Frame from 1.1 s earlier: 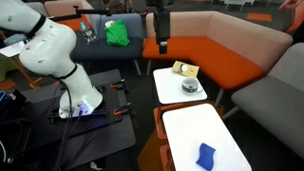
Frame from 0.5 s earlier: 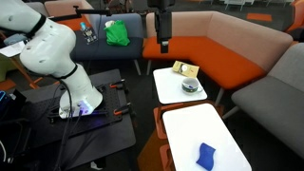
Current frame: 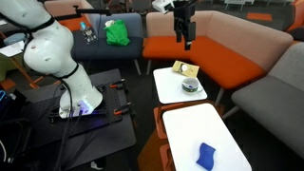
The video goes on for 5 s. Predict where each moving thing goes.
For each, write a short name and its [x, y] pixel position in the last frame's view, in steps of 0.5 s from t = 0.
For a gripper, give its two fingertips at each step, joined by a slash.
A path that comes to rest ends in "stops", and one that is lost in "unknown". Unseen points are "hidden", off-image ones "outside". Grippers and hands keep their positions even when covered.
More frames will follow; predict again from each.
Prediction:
white and green patterned cup: [191, 86] [191, 86] [191, 86] [191, 86] [191, 86] [191, 86] [191, 86] [190, 86] [191, 87] [195, 93] [198, 98]
gripper: [188, 50]/[179, 43] [198, 67]/[191, 57] [201, 72]/[194, 61] [200, 74]/[193, 64] [194, 83]/[188, 73] [194, 90]/[190, 79] [192, 92]/[189, 83] [191, 91]/[190, 88] [192, 90]/[191, 89] [200, 93]/[199, 92] [198, 104]/[198, 102]

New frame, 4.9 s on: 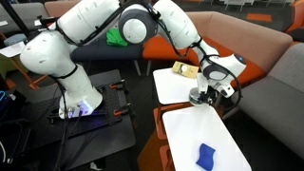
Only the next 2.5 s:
white and green patterned cup: [198, 97] [195, 101] [187, 104] [181, 109] [178, 112] [178, 113]
gripper: [199, 102]/[199, 101] [193, 105]/[193, 104] [186, 110]/[186, 108] [176, 115]/[177, 114] [173, 117]/[173, 116] [174, 118]/[177, 113]

